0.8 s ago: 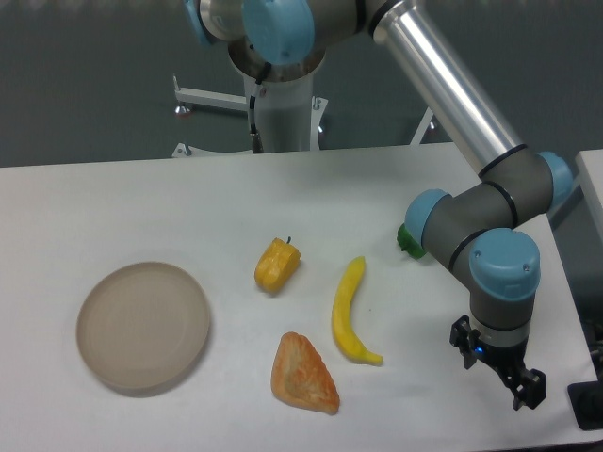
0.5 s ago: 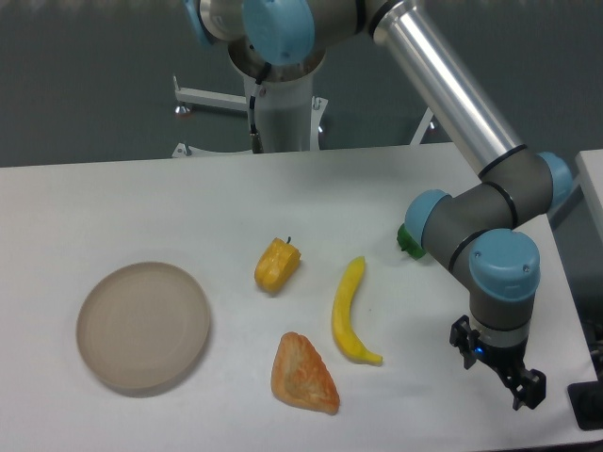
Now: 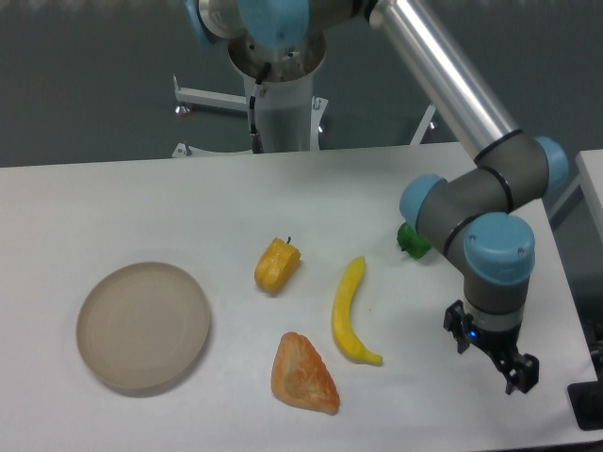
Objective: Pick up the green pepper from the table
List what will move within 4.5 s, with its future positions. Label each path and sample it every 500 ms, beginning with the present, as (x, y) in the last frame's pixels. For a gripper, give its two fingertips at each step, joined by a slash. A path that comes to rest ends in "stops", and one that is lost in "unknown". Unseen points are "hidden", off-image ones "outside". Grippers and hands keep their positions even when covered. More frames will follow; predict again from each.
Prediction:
green pepper: (421, 233) (421, 233) (421, 233) (421, 233) (421, 233) (421, 233) (421, 233) (427, 236) (440, 251) (447, 273)
gripper: (512, 390)/(467, 352) (497, 335)/(457, 296) (492, 260)/(452, 226) (471, 243)/(429, 217) (467, 234)/(425, 208) (455, 236)/(416, 208) (448, 239)/(410, 211) (439, 236)/(425, 225) (452, 249)/(439, 239) (460, 272)/(447, 262)

